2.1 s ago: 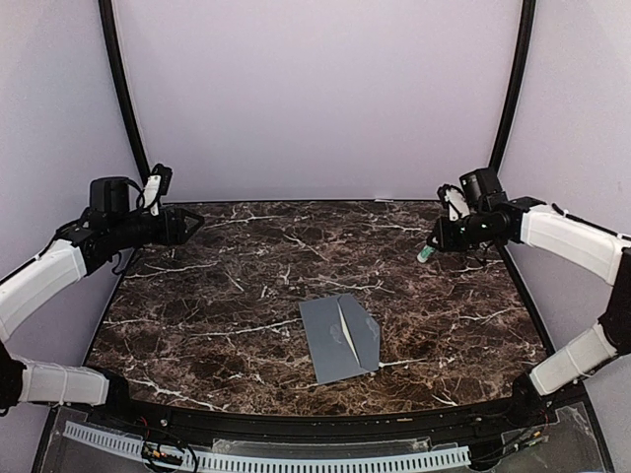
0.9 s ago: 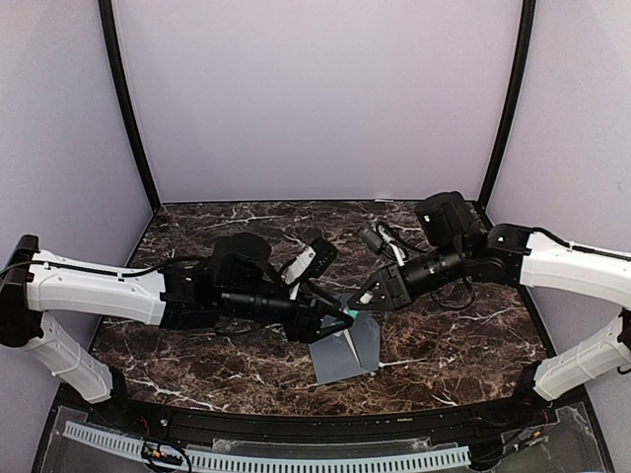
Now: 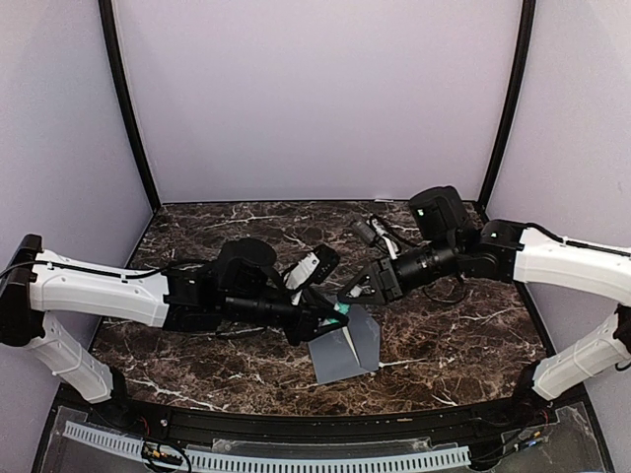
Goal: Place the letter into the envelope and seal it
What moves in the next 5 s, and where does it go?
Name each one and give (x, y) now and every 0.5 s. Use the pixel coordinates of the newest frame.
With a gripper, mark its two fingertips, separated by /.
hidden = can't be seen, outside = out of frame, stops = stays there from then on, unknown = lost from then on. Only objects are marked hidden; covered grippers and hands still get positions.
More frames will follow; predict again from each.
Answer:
green and white glue stick: (338, 311) (338, 308) (338, 306) (339, 306) (338, 305) (313, 297) (257, 258) (224, 234) (227, 237) (227, 235) (259, 237)
small white glue cap: (355, 292) (348, 292) (348, 290) (350, 286) (364, 271) (379, 279) (400, 322) hidden hidden (408, 354) (408, 354)
robot's left gripper: (341, 315)/(346, 322) (340, 315)/(345, 321) (340, 314)/(346, 320) (340, 314)/(345, 320) (340, 318)/(346, 324) (312, 298)/(317, 302) (227, 210)/(232, 210) (226, 243)/(230, 243) (229, 246)/(233, 247) (229, 246)/(232, 246) (264, 242)/(266, 242)
robot's right gripper: (339, 298)/(348, 295) (342, 285)/(353, 282) (343, 291)/(348, 290) (343, 288)/(348, 288) (359, 269)/(363, 269) (374, 275)/(380, 275) (403, 345)/(410, 343) (408, 355)/(416, 353) (403, 356)/(416, 352) (392, 348)/(422, 340) (344, 270)/(372, 272)

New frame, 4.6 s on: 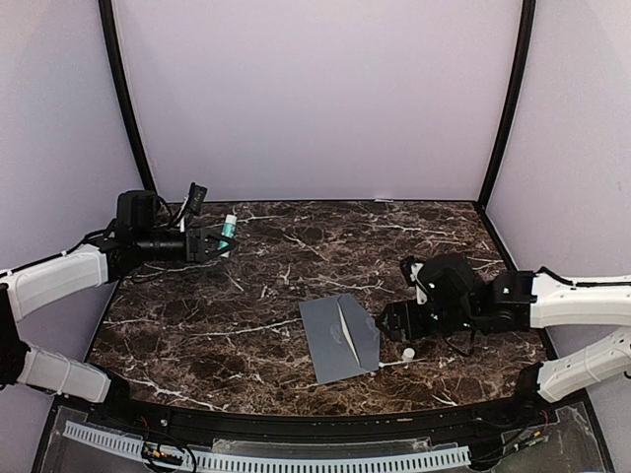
green and white glue stick: (228, 235) (271, 238) (292, 226) (304, 228) (306, 230) (306, 231) (304, 236) (303, 240) (301, 247) (299, 255) (304, 250)
robot's left gripper: (232, 245)/(235, 245) (278, 247)/(279, 248) (302, 236)/(299, 237) (314, 240)/(311, 241) (313, 248)/(310, 250) (308, 254)/(305, 256) (308, 258)/(307, 258) (307, 259)/(309, 260) (299, 271)/(305, 272) (301, 279)/(307, 281) (303, 270)/(309, 269)
robot's right gripper: (377, 321)/(411, 315) (331, 255)/(353, 258) (312, 211)/(317, 214) (294, 219)/(295, 219) (296, 217)/(298, 218) (297, 220)/(300, 220) (297, 221)/(300, 222) (295, 228)/(301, 230) (293, 244)/(301, 246) (298, 253)/(306, 256) (303, 237)/(331, 249)

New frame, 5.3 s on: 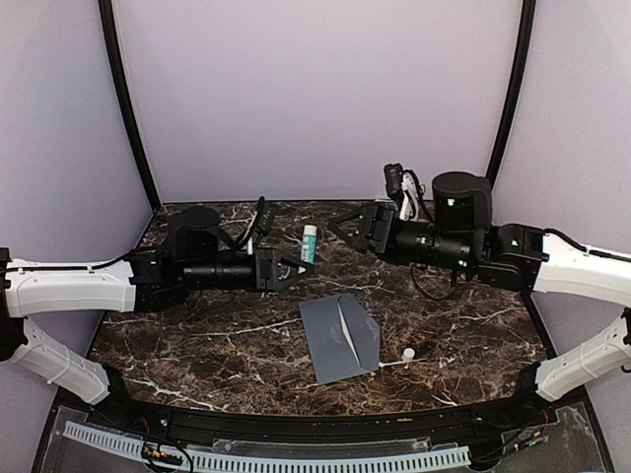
green and white glue stick: (308, 248) (311, 240) (312, 242) (314, 243) (313, 239) (305, 248) (301, 260) (299, 243) (297, 244) stops
robot's left gripper: (307, 270)/(312, 269) (313, 264)/(309, 264) (313, 268)/(309, 269) (315, 267)/(311, 267) (317, 263)/(317, 264) (305, 268)/(309, 268) (301, 278)/(306, 278) (304, 265)/(305, 265) (302, 270)/(298, 272) stops
robot's right gripper: (330, 223)/(354, 235) (329, 226)/(330, 228) (310, 229)/(307, 229) (303, 231)/(303, 232) (304, 231)/(306, 232) (293, 241)/(301, 242) (290, 253)/(299, 253) (312, 201)/(339, 207) (310, 220)/(311, 217) (286, 237)/(285, 236) (281, 235)/(281, 235)

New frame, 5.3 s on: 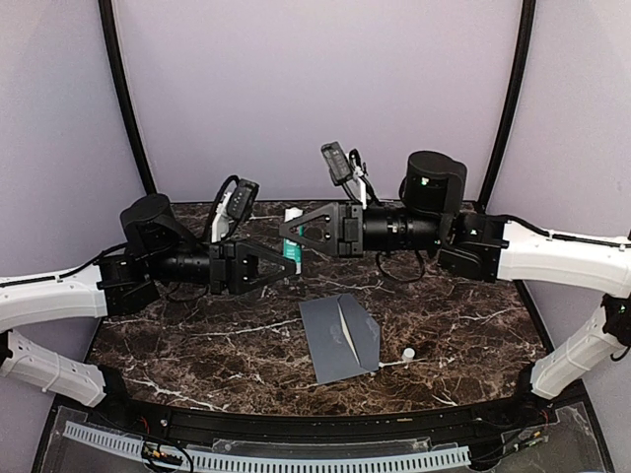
green and white glue stick: (293, 240) (285, 242) (278, 271) (275, 258) (272, 239) (284, 241) (287, 243) (288, 243) (289, 251) (294, 258) (310, 236)
robot's left gripper: (296, 262)/(294, 264) (285, 259)/(289, 259) (277, 288)/(283, 288) (275, 270)/(280, 269) (279, 257)/(280, 257) (290, 266)/(286, 268) (294, 272)/(289, 274) (295, 262)/(295, 264) (281, 268)/(286, 268) (280, 272)/(286, 273) (294, 268)/(294, 271)
robot's right gripper: (280, 231)/(282, 231) (270, 233)/(277, 234) (267, 266)/(275, 267) (274, 243)/(303, 248) (324, 228)/(339, 232) (294, 233)/(294, 231) (277, 243)/(277, 242) (277, 235)/(280, 235) (277, 252)/(285, 253) (283, 258)/(292, 259) (302, 227)/(308, 228)

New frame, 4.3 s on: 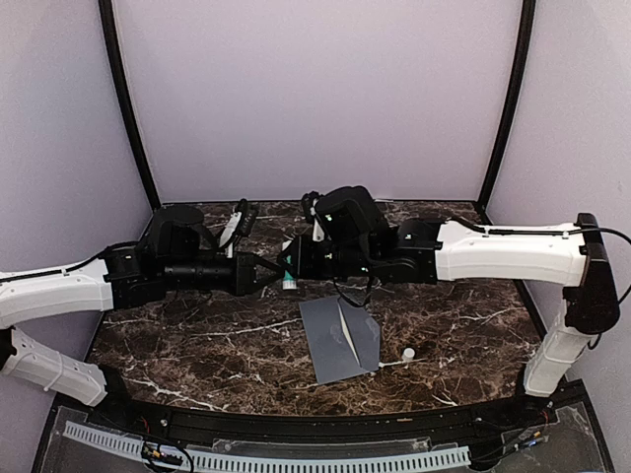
green and white glue stick: (289, 265) (305, 243) (311, 232) (311, 234) (311, 237) (310, 246) (308, 247) (296, 248) (293, 259) (323, 253) (320, 247)
robot's left gripper: (281, 270)/(282, 271) (283, 268)/(287, 271) (325, 269)/(319, 273) (324, 263)/(322, 265) (322, 267)/(322, 268) (321, 278)/(317, 281) (319, 275)/(317, 278) (302, 273)/(307, 275) (293, 281)/(300, 284) (303, 275)/(310, 283) (324, 277)/(317, 284)
robot's right gripper: (279, 260)/(287, 261) (298, 237)/(306, 238) (298, 225)/(303, 226) (301, 225)/(306, 225) (303, 229)/(316, 226) (309, 235)/(312, 232) (297, 239)/(297, 238) (282, 242)/(289, 242) (278, 253)/(287, 253) (314, 242)/(320, 242) (309, 237)/(309, 235)

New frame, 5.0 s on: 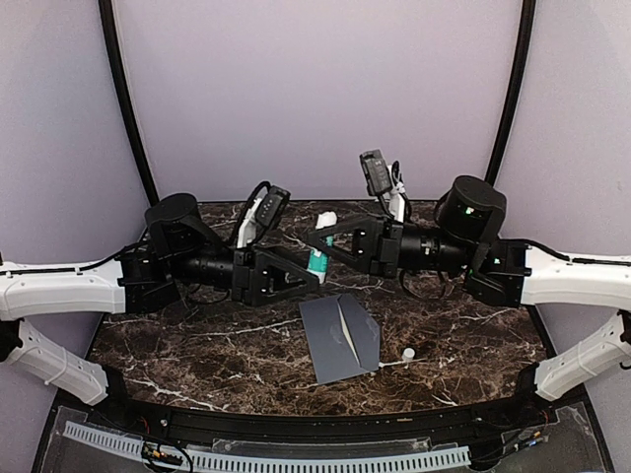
green and white glue stick: (320, 247) (317, 254) (316, 253) (316, 251) (319, 246) (319, 246) (308, 242) (301, 252) (307, 254) (309, 251) (311, 248)
robot's left gripper: (324, 277)/(317, 284) (323, 272)/(318, 276) (324, 275)/(318, 279) (324, 276)/(318, 280) (323, 280)/(319, 283) (323, 279)/(320, 282) (312, 271)/(314, 273) (297, 279)/(302, 280) (290, 262)/(294, 267) (320, 274)/(312, 281) (319, 273)/(312, 278)
robot's right gripper: (309, 237)/(309, 235) (303, 245)/(303, 243) (303, 244)/(303, 242) (304, 240)/(305, 238) (308, 235)/(308, 233) (307, 237)/(308, 236) (294, 233)/(300, 232) (284, 245)/(293, 246) (311, 238)/(319, 239) (312, 224)/(313, 223) (299, 239)/(299, 238)

